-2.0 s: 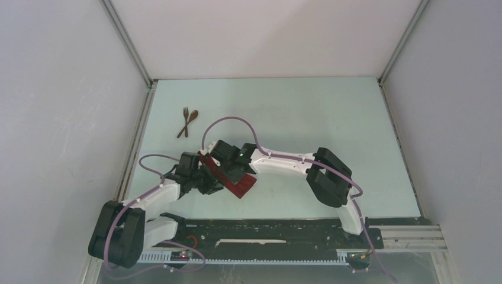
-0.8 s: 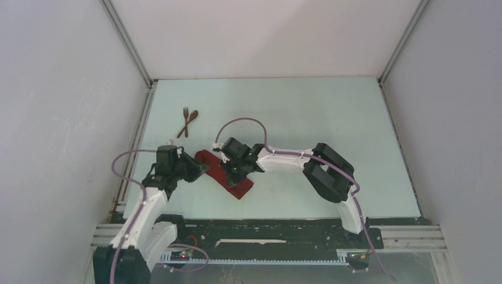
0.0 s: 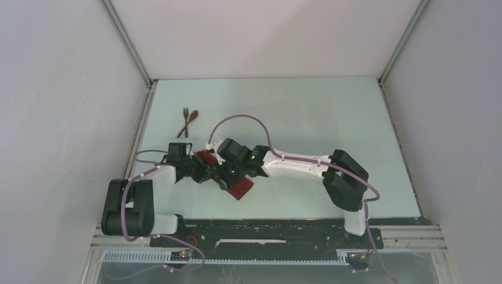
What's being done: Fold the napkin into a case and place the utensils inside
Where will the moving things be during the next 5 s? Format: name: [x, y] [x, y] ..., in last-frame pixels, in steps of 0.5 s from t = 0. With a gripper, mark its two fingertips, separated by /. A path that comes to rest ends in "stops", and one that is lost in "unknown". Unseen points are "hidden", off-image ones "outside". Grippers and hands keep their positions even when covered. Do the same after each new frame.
dark red napkin: [224, 174] [224, 174] [224, 174] [224, 174] [241, 183] [254, 180] [256, 180] [255, 180] [255, 179] [255, 176] [255, 172]
robot's left gripper: [217, 174]/[217, 174] [217, 174]/[217, 174] [217, 173]/[217, 173] [211, 168]/[214, 165] [193, 137]/[200, 132] [214, 154]/[221, 150] [247, 160]/[247, 160] [245, 158]/[247, 156] [235, 163]/[242, 159] [235, 151]/[243, 147] [229, 178]/[236, 174]
robot's right gripper: [222, 188]/[231, 180] [217, 194]/[224, 180] [224, 187]/[229, 178] [231, 180]/[231, 180] [244, 183]/[244, 183] [264, 179]/[265, 180] [264, 179]/[274, 178] [266, 200]/[277, 200] [261, 198]/[271, 196] [267, 182]/[278, 181] [274, 182]/[280, 182]

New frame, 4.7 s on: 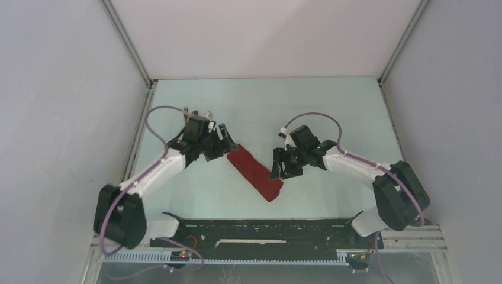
dark red napkin: [255, 173] [256, 171] [258, 154] [260, 136] [262, 122] [262, 123] stops
robot's left gripper: [224, 155]/[238, 149] [238, 170]/[242, 167] [250, 136]/[253, 134] [253, 115]/[259, 109] [254, 119]/[258, 115] [256, 142]/[257, 140] [254, 146]/[258, 142] [231, 137]/[244, 129] [173, 136]/[187, 131] [172, 137]/[180, 137] [176, 134]/[181, 134]
robot's right gripper: [270, 179]/[281, 178] [271, 185]/[275, 185] [268, 163]/[272, 164] [265, 133]/[271, 135] [265, 125]/[271, 128] [264, 138]/[266, 142] [263, 138]/[266, 142] [266, 140]/[275, 144] [268, 167]/[279, 166] [275, 164]/[285, 164] [277, 162]/[286, 162]

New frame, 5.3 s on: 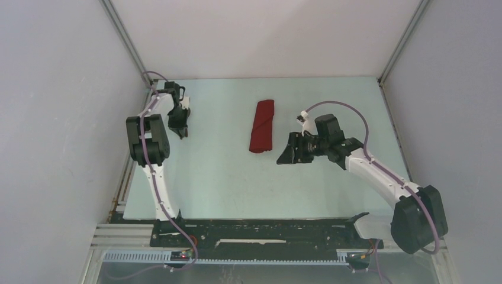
wooden spoon: [184, 124] [203, 133] [252, 173] [262, 195] [265, 190] [268, 186] [273, 156] [270, 141] [268, 137] [268, 129] [268, 121]
robot's left gripper: [183, 135]/[183, 135] [199, 132]/[199, 132] [229, 177]/[229, 177] [237, 192]/[237, 192] [238, 197]/[238, 197] [235, 178]/[238, 198] [230, 143]/[242, 143] [257, 142]/[257, 142] [260, 144]/[260, 144] stops
robot's right gripper: [278, 161]/[287, 161] [289, 154]/[300, 155] [294, 164]/[303, 165] [271, 198]/[279, 195] [271, 206]/[274, 205] [276, 206]/[276, 206] [280, 164]/[280, 164] [270, 151]/[270, 151] [269, 149]/[269, 149] [268, 139]/[268, 139] [268, 133]/[268, 133]

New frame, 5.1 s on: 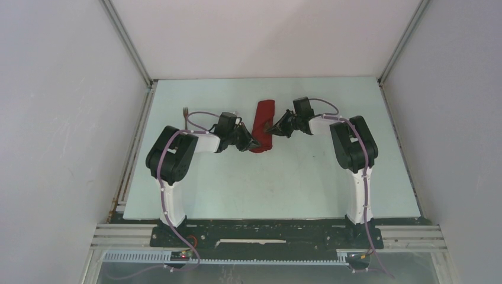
wooden fork: [186, 122] [186, 122] [186, 122] [186, 122] [187, 122] [193, 130] [210, 147] [231, 167] [252, 187] [261, 176] [266, 146]
robot's left gripper: [260, 144]/[260, 144] [260, 145]/[261, 144] [220, 131]/[235, 123] [177, 131]/[192, 127] [183, 129]/[194, 126] [189, 130]/[189, 130] [226, 147]/[226, 147] [236, 179]/[236, 179] [238, 182]/[238, 182] [226, 154]/[233, 165] [248, 152]/[251, 151]
robot's right gripper: [269, 131]/[269, 131] [269, 129]/[271, 132] [275, 135]/[286, 141] [284, 165]/[297, 165] [290, 160]/[301, 161] [291, 156]/[303, 156] [288, 128]/[299, 129] [268, 172]/[275, 172] [262, 189]/[263, 189] [271, 186]/[271, 186] [270, 157]/[270, 157]

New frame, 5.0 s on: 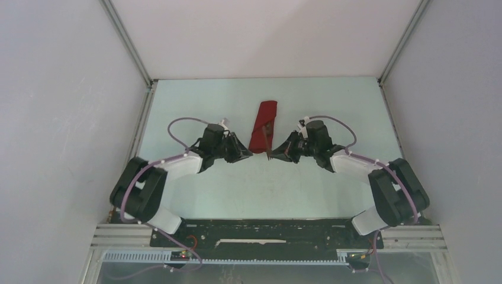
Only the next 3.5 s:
wooden fork: [267, 144] [264, 141] [262, 139] [262, 134] [263, 127] stops
robot's left gripper: [249, 154]/[251, 153] [255, 145]/[255, 145] [255, 146]/[255, 146] [255, 146]/[255, 146] [255, 147]/[255, 147] [253, 147]/[254, 146] [243, 149]/[247, 147] [172, 115]/[185, 124]
robot's right gripper: [270, 155]/[270, 155] [265, 154]/[265, 154] [262, 149]/[262, 149] [261, 144]/[261, 144] [261, 134]/[261, 134] [259, 132]/[260, 134] [258, 140]/[264, 146] [338, 137]/[359, 134]

